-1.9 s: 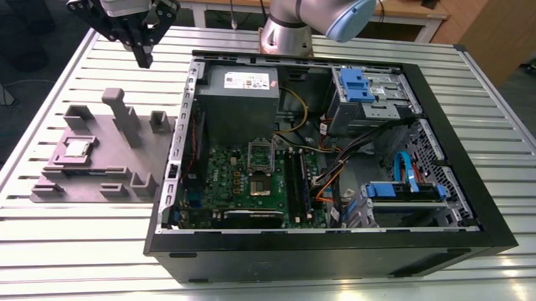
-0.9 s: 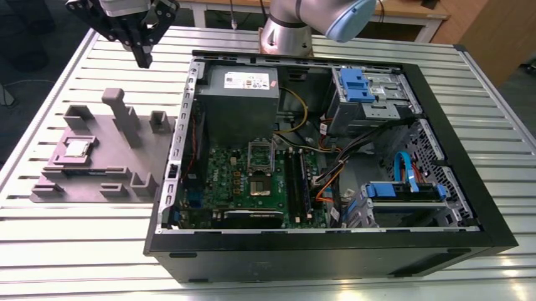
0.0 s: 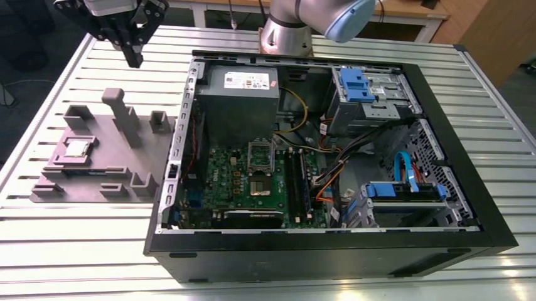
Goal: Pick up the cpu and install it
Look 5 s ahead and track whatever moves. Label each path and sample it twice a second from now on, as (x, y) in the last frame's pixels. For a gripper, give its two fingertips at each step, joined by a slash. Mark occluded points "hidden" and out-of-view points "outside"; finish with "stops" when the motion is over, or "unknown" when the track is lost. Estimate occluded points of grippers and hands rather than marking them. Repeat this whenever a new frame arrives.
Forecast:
gripper: (139, 69)/(139, 69) (135, 69)/(134, 69) (131, 69)/(131, 68) (128, 68)/(128, 68) (125, 68)/(125, 68) (123, 68)/(123, 68) (120, 68)/(120, 68) (119, 68)/(119, 68) (119, 68)/(118, 68) (119, 68)/(118, 68) (114, 68)/(114, 68)

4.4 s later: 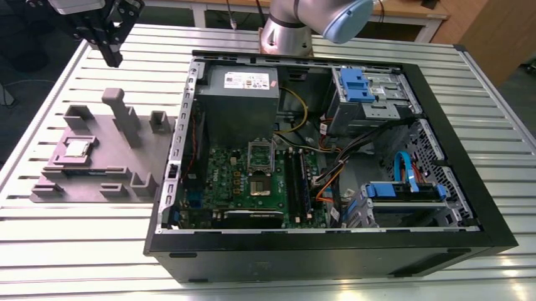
gripper: (119, 68)/(118, 68) (115, 68)/(115, 68) (107, 68)/(106, 68) (98, 69)/(98, 69) (87, 70)/(87, 70) (72, 72)/(72, 72) (58, 72)/(58, 72) (45, 73)/(44, 73) (30, 75)/(30, 75) (16, 77)/(15, 77) (13, 77)/(13, 77)

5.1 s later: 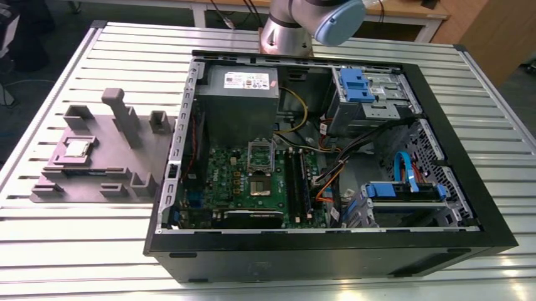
gripper: (13, 77)/(13, 77) (10, 76)/(10, 76) (8, 76)/(8, 76) (5, 76)/(5, 76) (3, 76)/(3, 76) (1, 76)/(1, 76) outside outside (0, 77)/outside (4, 77)/outside (8, 76)/outside

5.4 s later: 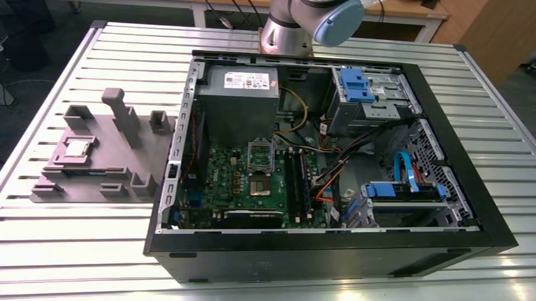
gripper: (9, 76)/outside (17, 76)/outside (20, 76)/outside (20, 76)/outside (20, 77)/outside (22, 79)/outside (23, 79)/outside (24, 80)/outside (27, 82)/outside stops

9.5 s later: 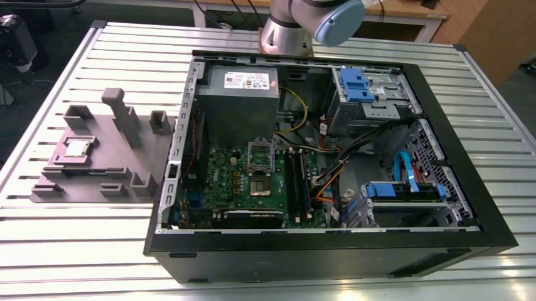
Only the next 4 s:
gripper: (35, 88)/outside (39, 91)/(1, 90) (43, 94)/(5, 94) (43, 95)/(6, 94) (44, 95)/(6, 95) (47, 97)/(10, 98) (53, 101)/(16, 102) (56, 105)/(20, 106) (59, 109)/(24, 110)

